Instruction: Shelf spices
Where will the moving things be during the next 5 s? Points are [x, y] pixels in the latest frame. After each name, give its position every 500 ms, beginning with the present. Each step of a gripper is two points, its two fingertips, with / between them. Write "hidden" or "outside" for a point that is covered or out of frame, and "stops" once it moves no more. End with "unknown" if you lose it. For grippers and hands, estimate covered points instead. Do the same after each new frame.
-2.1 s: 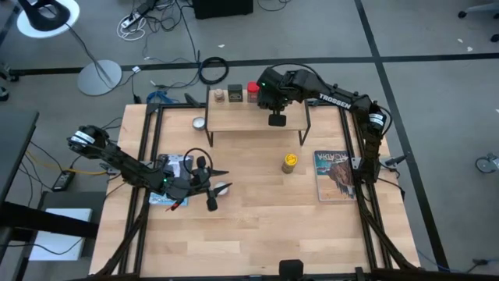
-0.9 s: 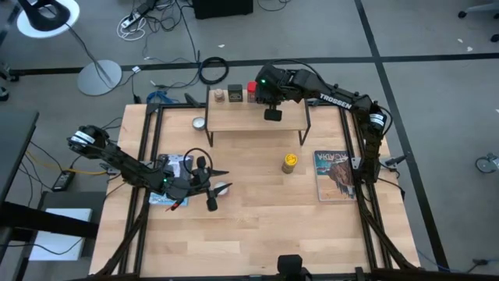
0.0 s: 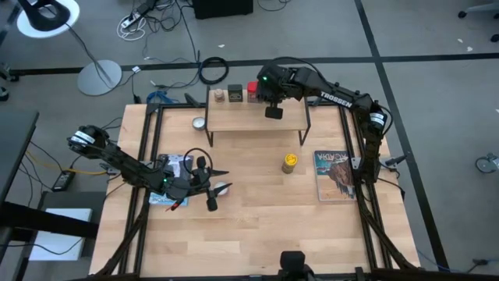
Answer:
yellow-lidded spice jar: [289, 163] [289, 163] [289, 163] [289, 163] [289, 163] [289, 163] [289, 163] [286, 162] [281, 141] [284, 115] [290, 94]
robot's right gripper: [269, 95]/[269, 95] [267, 98]/[267, 98] [271, 119]/[271, 118] [286, 152]/[287, 137] [291, 165]/[291, 148] [290, 167]/[291, 152] [291, 170]/[292, 157] [290, 169]/[290, 159] [284, 151]/[284, 140] [290, 112]/[294, 101] [292, 94]/[297, 85]

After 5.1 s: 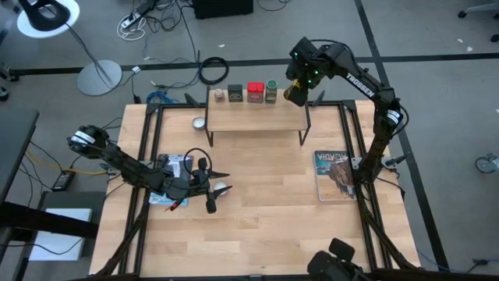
robot's left gripper: [230, 175]/[232, 186] [230, 174]/[233, 185] [230, 176]/[232, 186] [239, 178]/[241, 187] [242, 175]/[244, 184] stops
robot's right gripper: [294, 95]/[299, 87] [292, 97]/[297, 89] [293, 97]/[297, 88] [293, 97]/[297, 88] [293, 98]/[297, 89] [289, 98]/[293, 90] [294, 101]/[298, 92] [293, 104]/[297, 92] [292, 104]/[296, 90] [286, 96]/[291, 80] [289, 104]/[289, 103]

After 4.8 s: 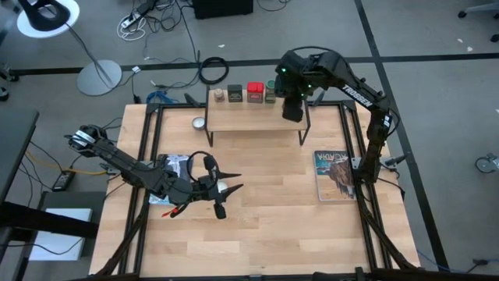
robot's left gripper: [241, 175]/[243, 184] [241, 176]/[243, 184] [241, 176]/[243, 184] [241, 176]/[243, 185] [241, 176]/[243, 185] [241, 176]/[243, 185] [241, 172]/[243, 181] [194, 139]/[197, 149] [156, 116]/[159, 126] [172, 141]/[173, 149] [188, 162]/[189, 169]
robot's right gripper: [286, 105]/[287, 97] [292, 106]/[292, 106] [290, 105]/[290, 105] [292, 106]/[292, 106] [294, 103]/[294, 103] [292, 101]/[292, 101] [279, 98]/[279, 98] [296, 102]/[296, 102] [357, 116]/[357, 116] [340, 149]/[340, 149] [313, 174]/[313, 174]

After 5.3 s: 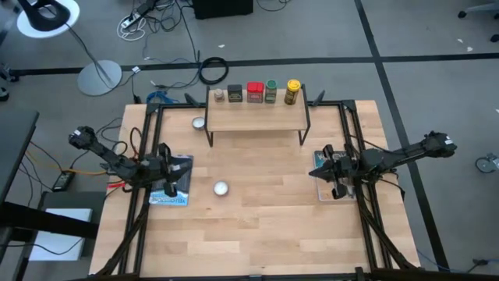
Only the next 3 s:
robot's left gripper: [191, 161]/[192, 167] [194, 156]/[196, 160] stops
robot's right gripper: [309, 173]/[309, 173] [305, 167]/[305, 167] stops

